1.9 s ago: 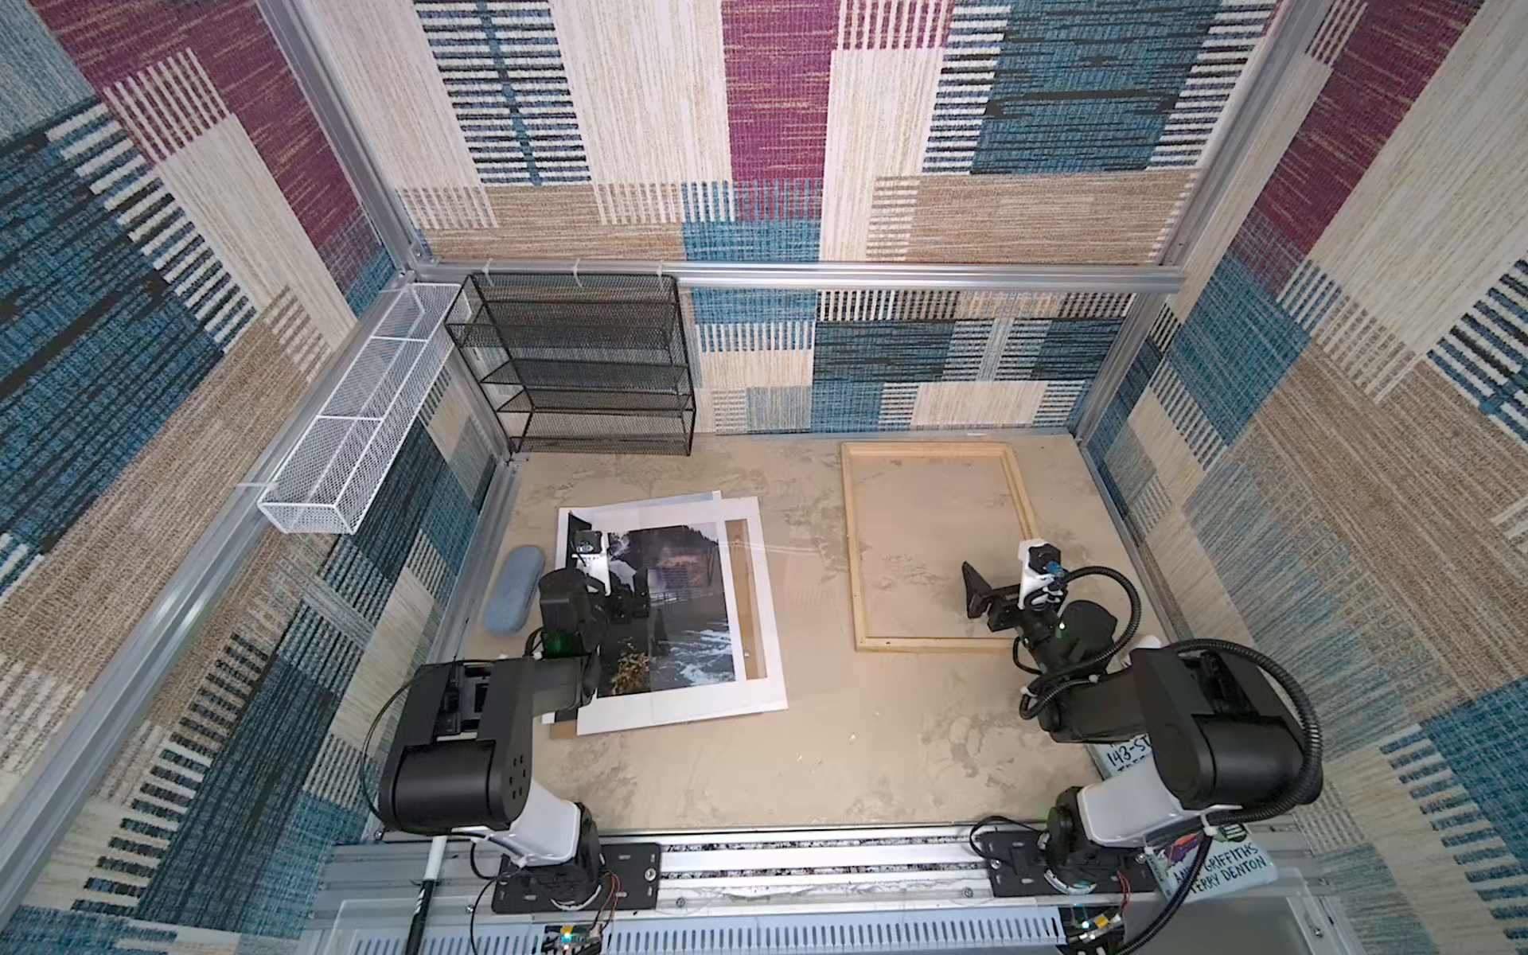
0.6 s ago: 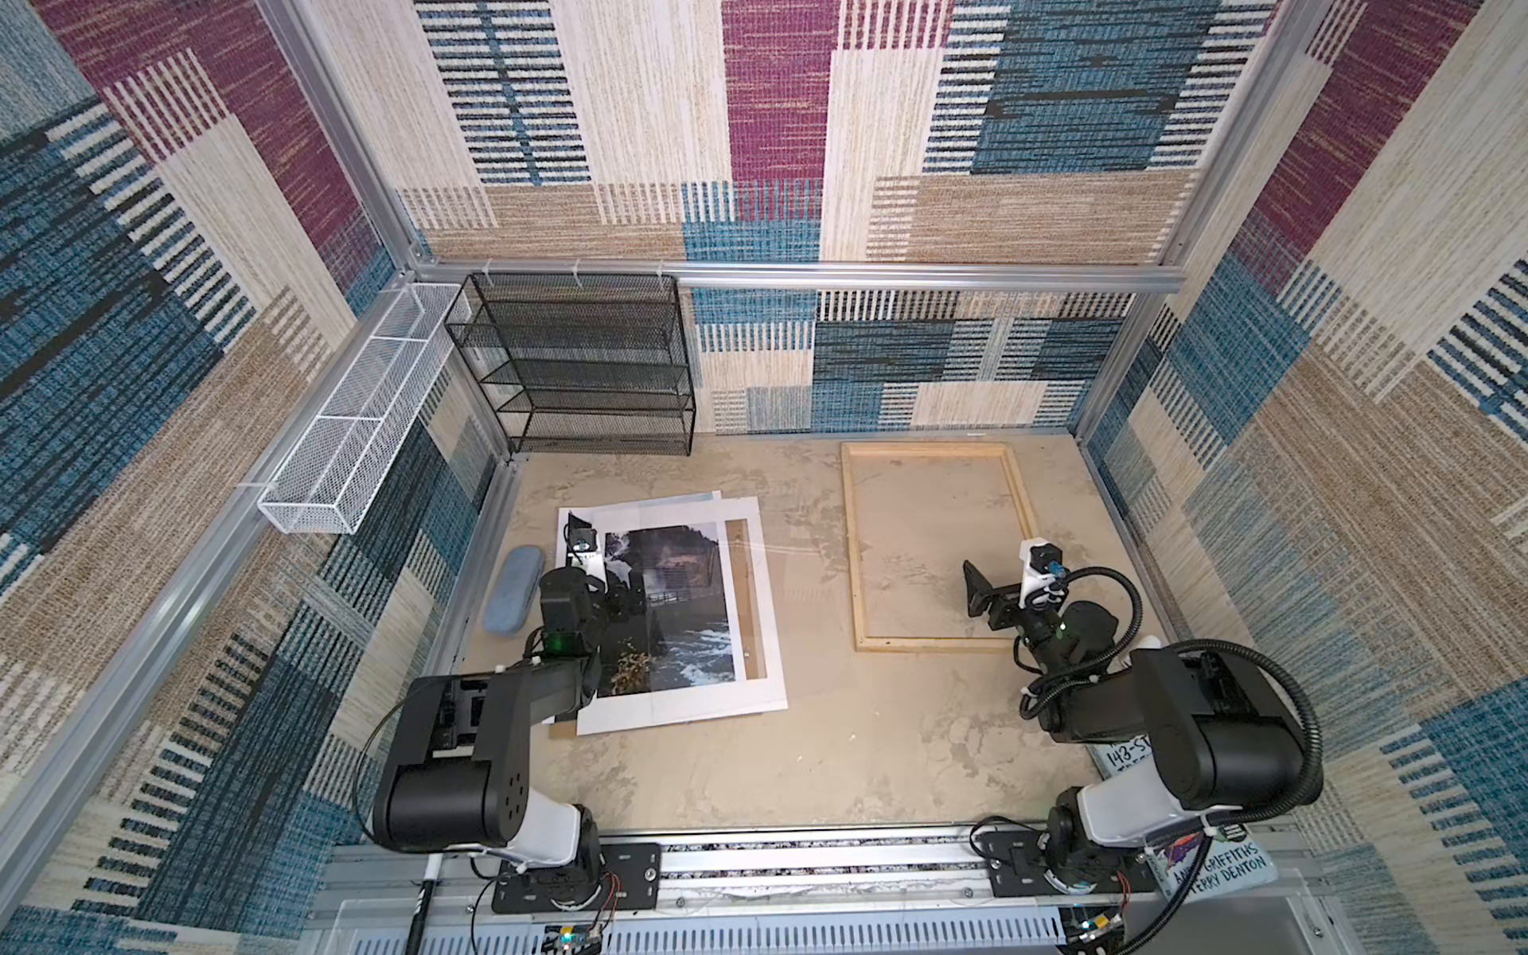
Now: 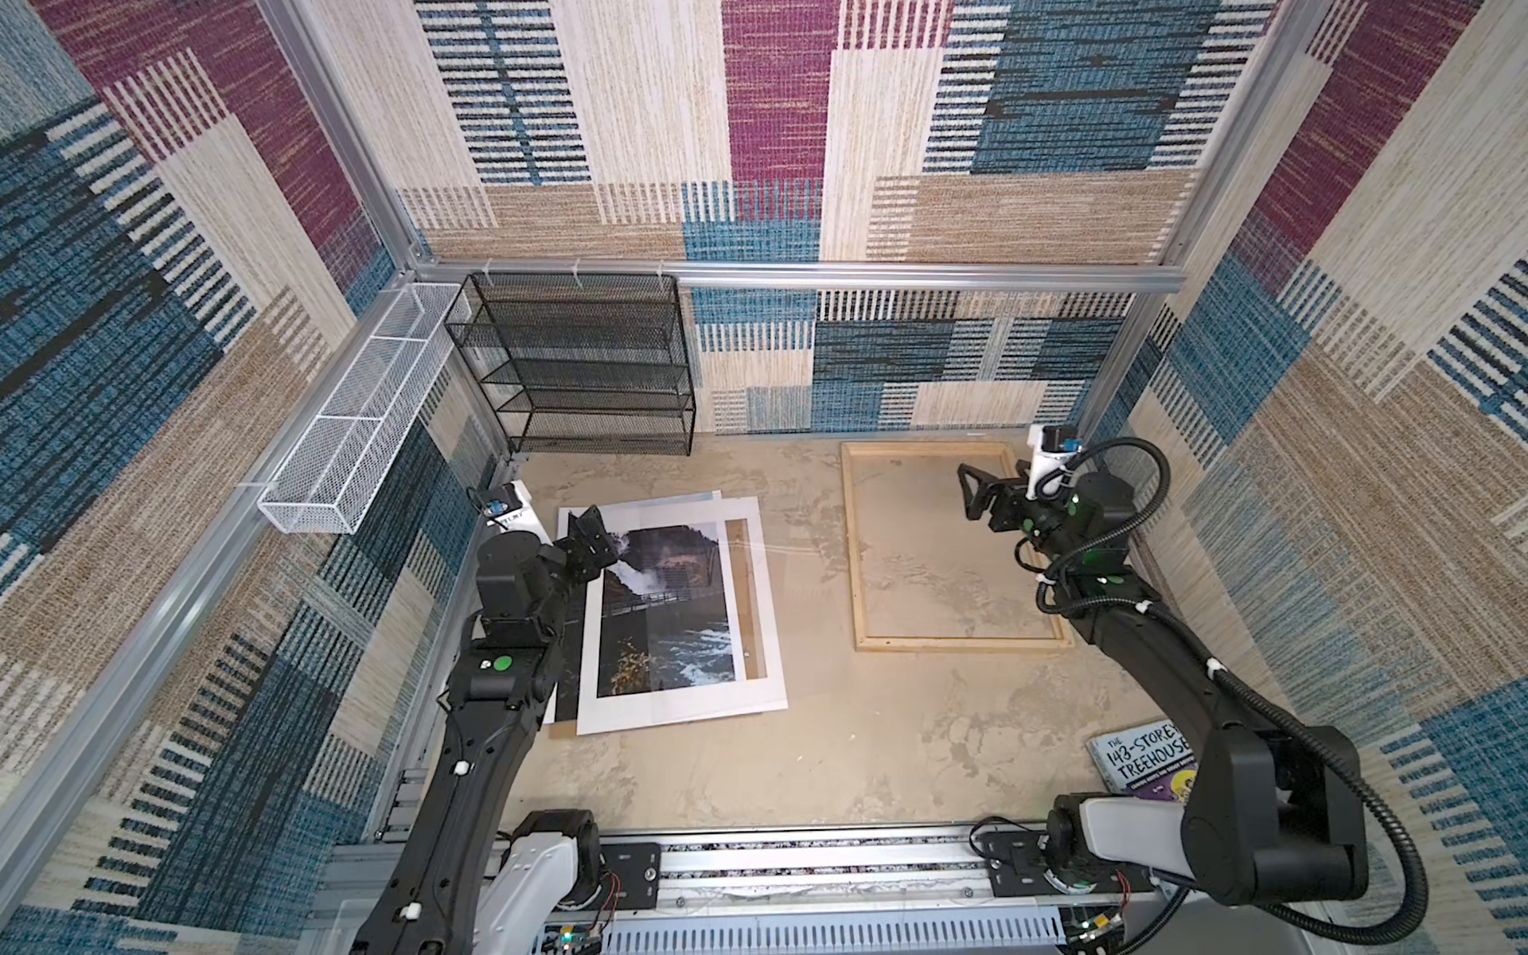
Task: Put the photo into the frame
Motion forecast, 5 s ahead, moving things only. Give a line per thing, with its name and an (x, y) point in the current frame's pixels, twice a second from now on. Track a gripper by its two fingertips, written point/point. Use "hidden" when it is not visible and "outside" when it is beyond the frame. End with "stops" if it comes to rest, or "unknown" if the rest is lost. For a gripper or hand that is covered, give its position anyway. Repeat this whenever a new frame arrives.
robot's left gripper: (529, 535)/(592, 510) (569, 616)/(627, 586) (598, 623)/(654, 596) (615, 645)/(671, 620) (624, 647)/(676, 625) (635, 647)/(684, 628) (640, 645)/(686, 627) (636, 619)/(684, 600) (637, 592)/(685, 572) (642, 586)/(686, 562) (638, 580)/(678, 551)
robot's right gripper: (965, 468)/(1018, 464) (828, 539)/(869, 535) (773, 563)/(816, 562) (785, 569)/(832, 567) (785, 573)/(832, 570) (775, 573)/(820, 570) (773, 575)/(816, 571) (770, 575)/(811, 571) (764, 575)/(804, 571) stops

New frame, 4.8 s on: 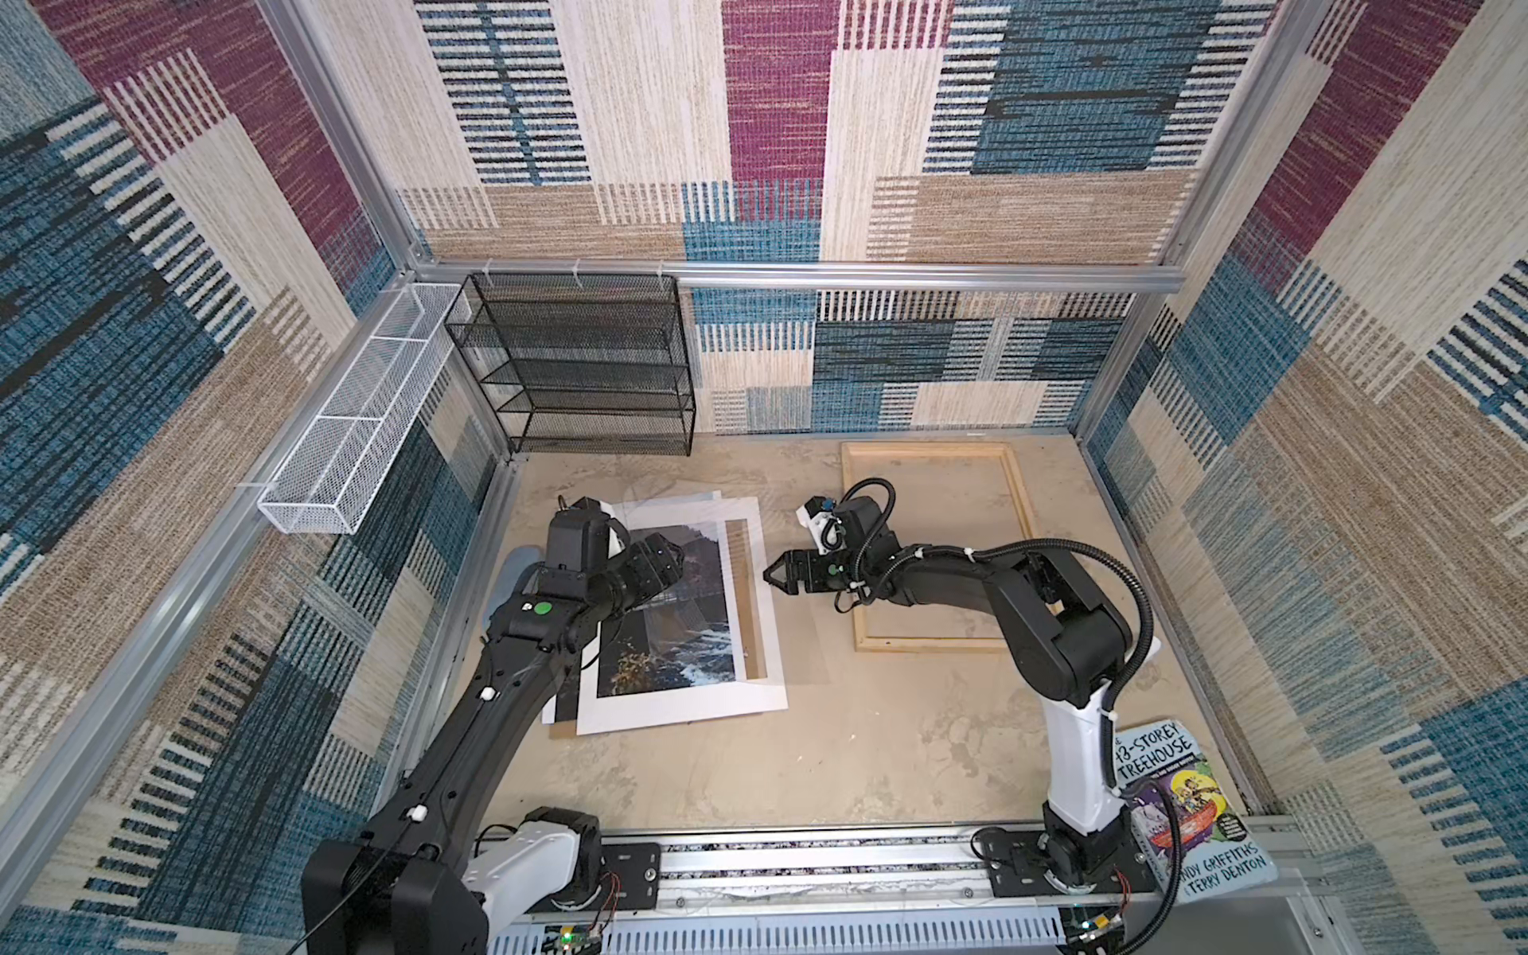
clear plastic sheet: (700, 563) (697, 560) (695, 556) (694, 552) (692, 547) (695, 532) (701, 502) (708, 472) (722, 452) (748, 447) (781, 450)
robot's left gripper: (641, 579)/(682, 552) (641, 577)/(677, 547) (654, 573)/(686, 547) (659, 567)/(677, 556) (668, 564)/(670, 563) (669, 547)/(670, 546) (684, 511)/(686, 510) (692, 497)/(693, 497) (696, 482)/(697, 482) (712, 492)/(713, 492) (722, 500)/(723, 499)
robot's right gripper: (766, 578)/(801, 577) (767, 579)/(800, 579) (766, 586)/(797, 587) (766, 587)/(797, 588) (768, 586)/(798, 588) (780, 578)/(812, 582) (789, 531)/(816, 535) (825, 519)/(838, 527) (852, 482)/(861, 490) (866, 482)/(869, 486) (885, 479)/(885, 480)

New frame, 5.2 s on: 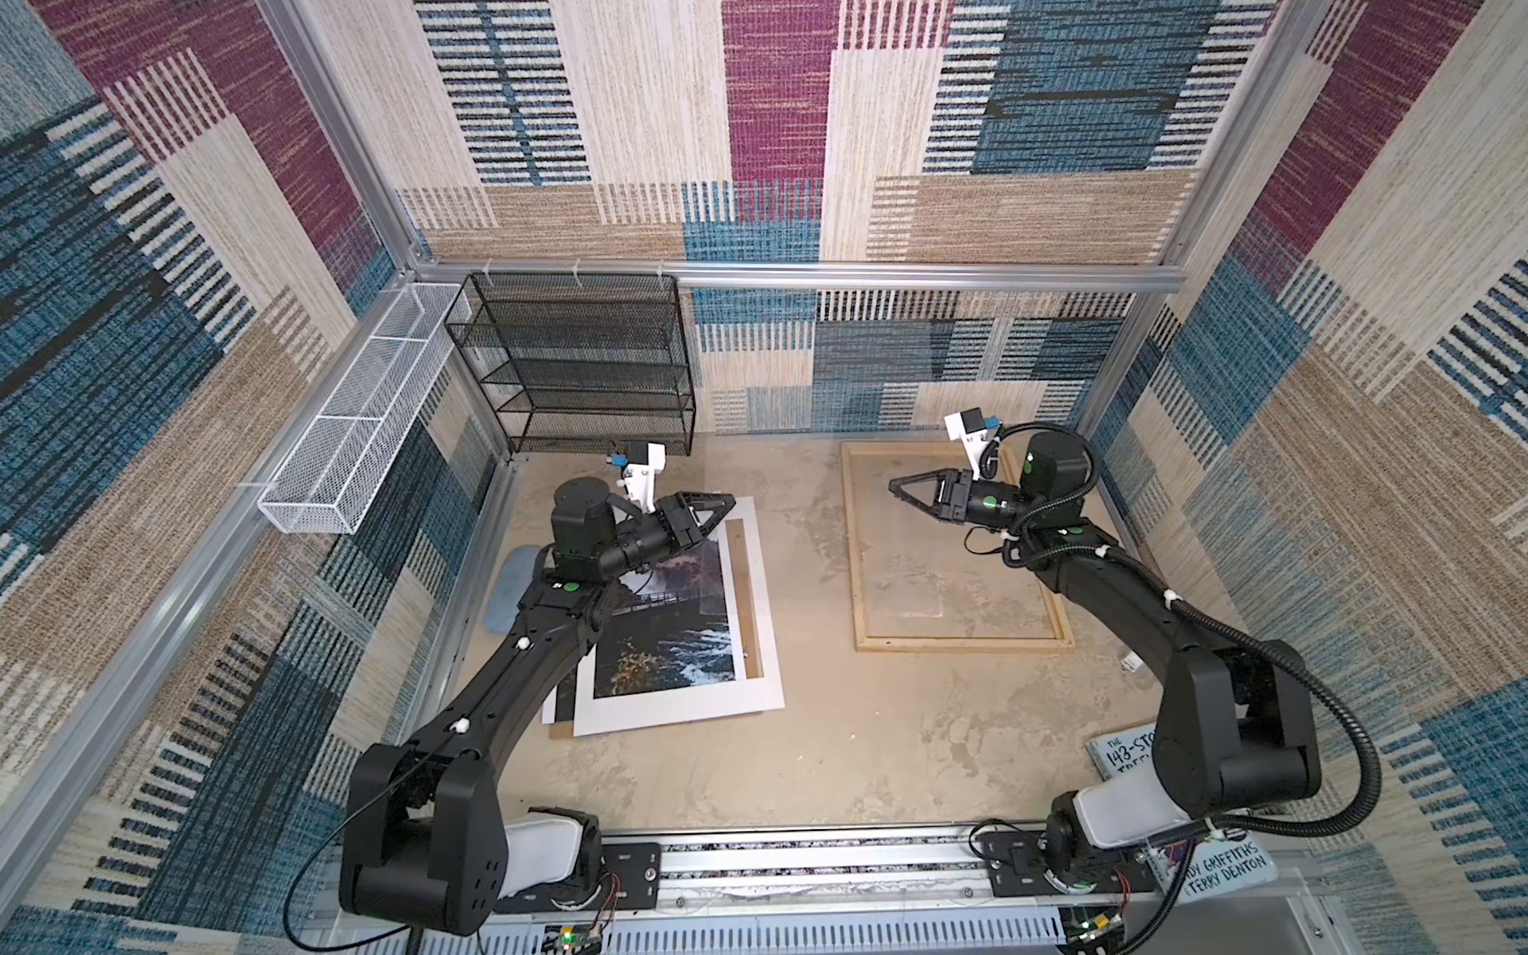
wooden picture frame: (946, 540) (946, 540) (946, 540) (946, 540) (943, 548) (930, 557) (903, 564) (877, 572) stops
clear plastic sheet: (795, 451) (846, 443) (896, 435) (934, 433) (937, 443) (926, 459) (902, 484) (879, 508) (859, 526) (851, 540) (850, 550)
robot's left gripper: (722, 506)/(731, 499) (743, 530)/(759, 520) (795, 561)/(813, 554) (846, 574)/(862, 571) (848, 577)/(860, 575) (822, 587)/(831, 585) (792, 605)/(801, 603) (771, 617)/(787, 614) (737, 596)/(753, 592) (744, 598)/(758, 594) (752, 599)/(765, 596)
robot's right gripper: (892, 484)/(892, 484) (952, 471)/(952, 471) (1010, 431)/(1010, 431) (1051, 434)/(1051, 434) (1053, 444)/(1053, 445) (1043, 469)/(1043, 469) (999, 498)/(999, 498) (965, 514)/(965, 514) (934, 526)/(934, 527) (925, 531)/(925, 531) (920, 545)/(920, 545)

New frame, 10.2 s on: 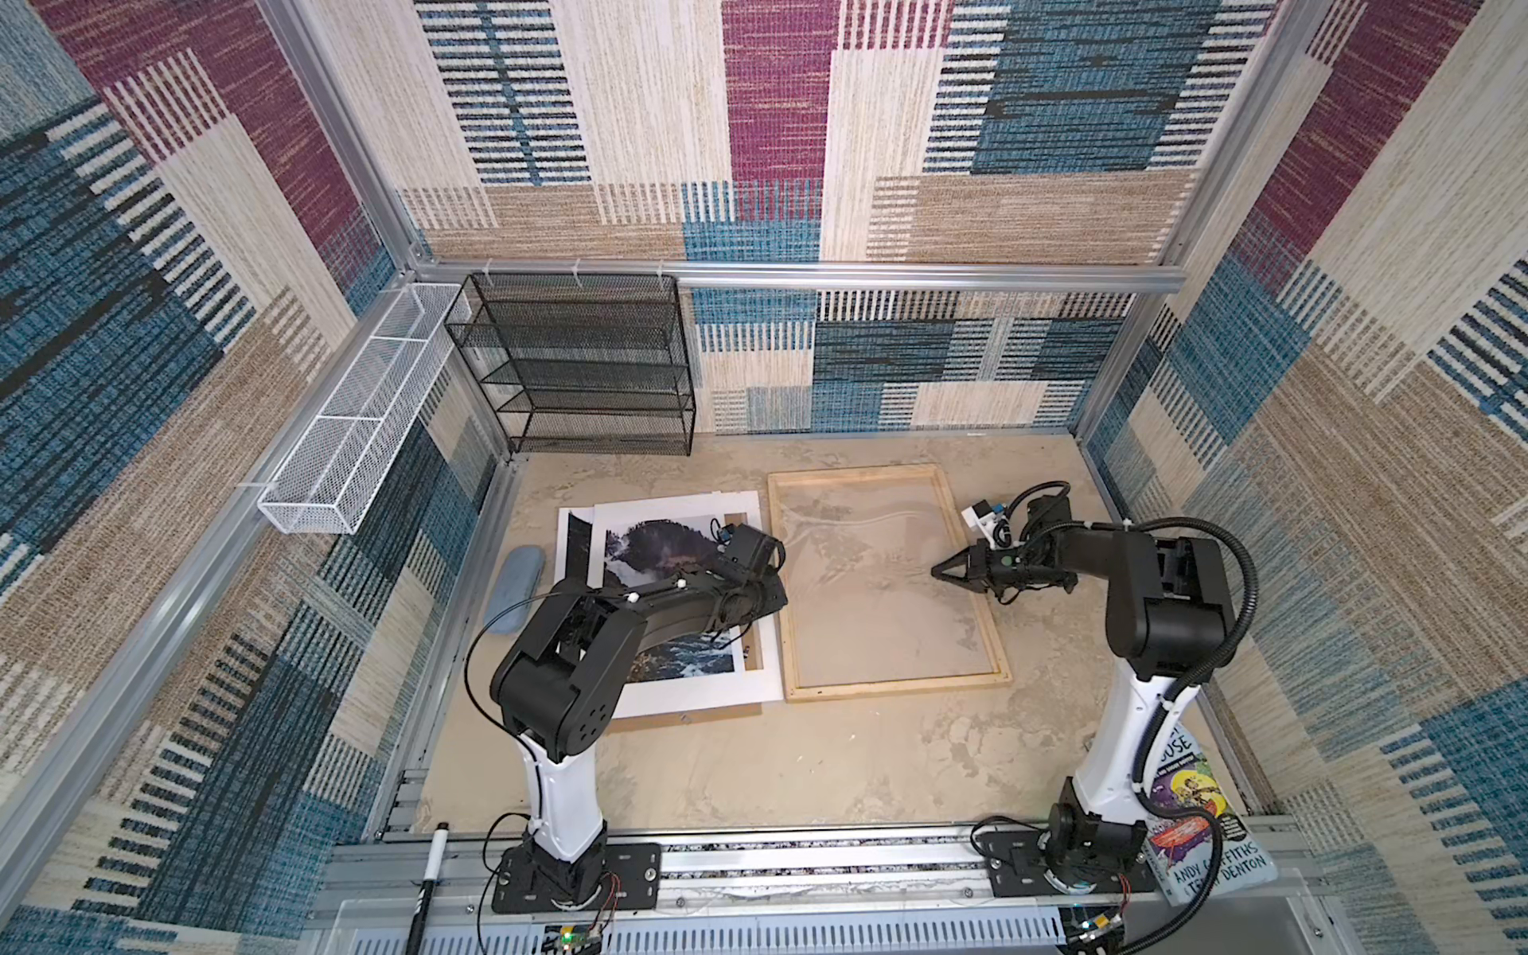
robot's left gripper: (764, 600)/(776, 594) (764, 601)/(776, 596) (768, 587)/(783, 582) (770, 537)/(788, 533) (769, 533)/(782, 531) (769, 531)/(785, 529) (781, 504)/(798, 501) (791, 491)/(809, 488) (790, 496)/(807, 493) (782, 497)/(800, 494) (753, 537)/(769, 535)

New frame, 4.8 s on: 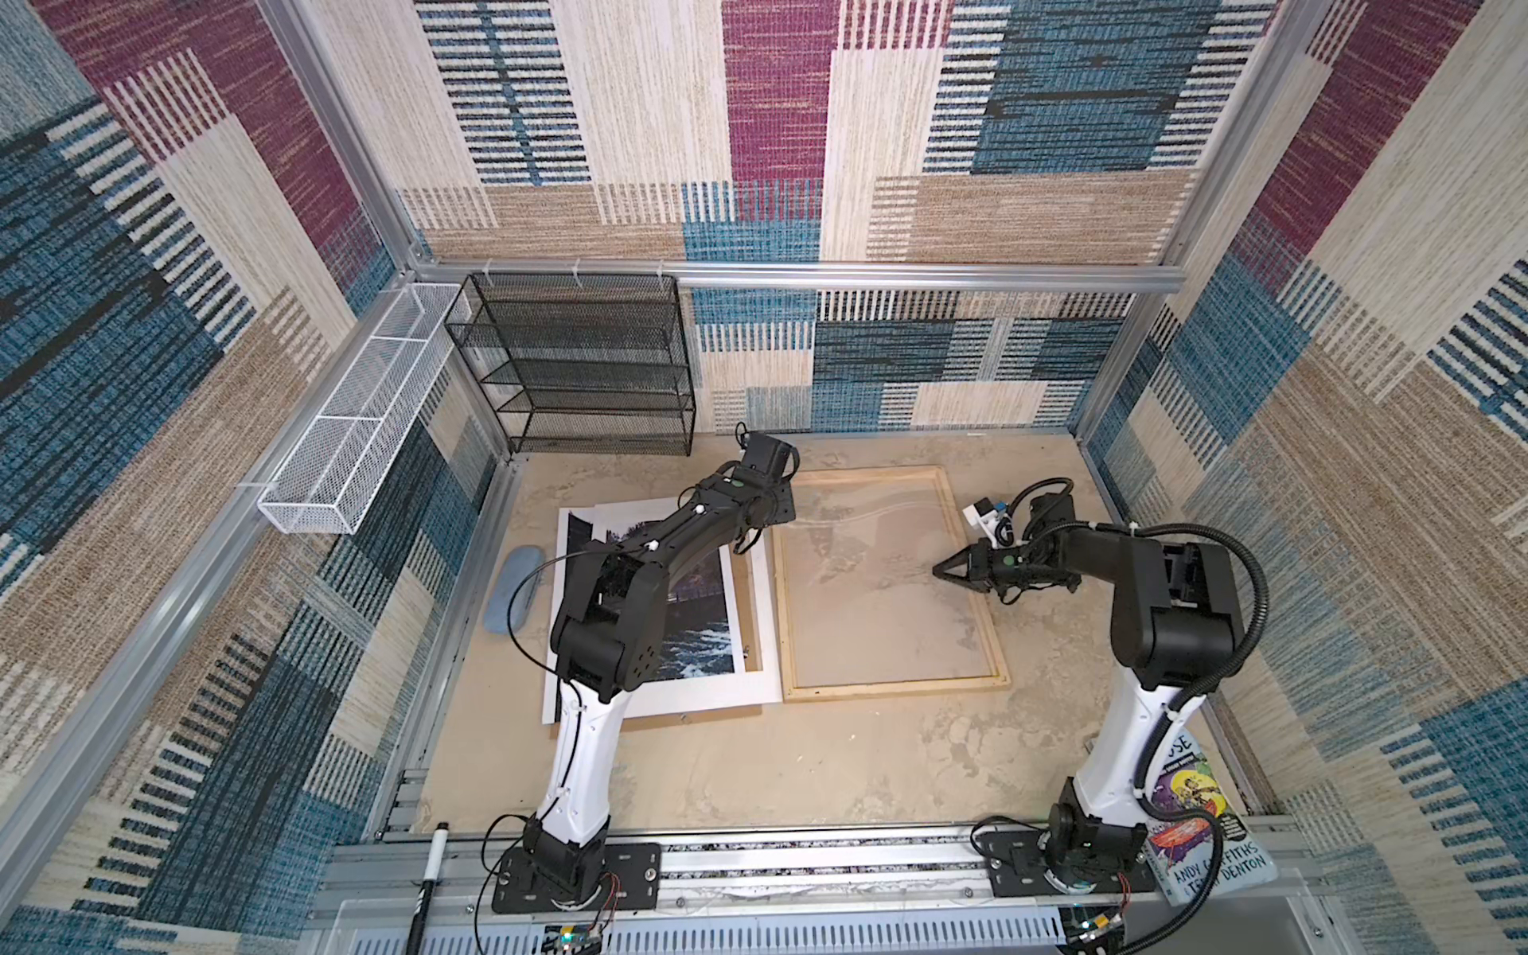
robot's left gripper: (763, 505)/(780, 502) (760, 554)/(774, 551) (764, 566)/(777, 563) stops
robot's right gripper: (934, 570)/(936, 571) (937, 569)/(939, 570) (937, 570)/(938, 571) (935, 570)/(940, 574) (933, 565)/(945, 574) (937, 562)/(953, 572) (940, 561)/(960, 572) (944, 558)/(967, 569) (950, 550)/(976, 563) (956, 546)/(984, 559) (962, 545)/(988, 558)

